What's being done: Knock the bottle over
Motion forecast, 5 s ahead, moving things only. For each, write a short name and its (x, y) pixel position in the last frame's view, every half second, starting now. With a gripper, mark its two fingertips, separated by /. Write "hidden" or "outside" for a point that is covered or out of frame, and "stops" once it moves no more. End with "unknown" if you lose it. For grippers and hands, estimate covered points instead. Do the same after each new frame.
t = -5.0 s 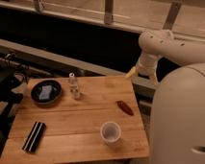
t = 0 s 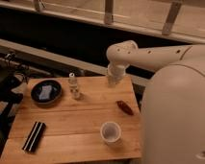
robot's right gripper: (109, 86)/(111, 86) (95, 78)/(97, 78) (89, 78)/(90, 78) (87, 78)/(89, 78) (87, 79)/(89, 79) (87, 79)/(89, 79) (87, 80)/(89, 80) (87, 80)/(89, 80) (87, 80)/(89, 80) (85, 80)/(87, 79) (80, 79)/(83, 79)

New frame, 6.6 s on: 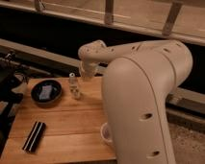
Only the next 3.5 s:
robot's right gripper: (84, 81)/(86, 81) (83, 77)/(85, 77) (77, 75)/(78, 75) (68, 71)/(69, 71) (56, 74)/(60, 73) (55, 77)/(56, 77) stops

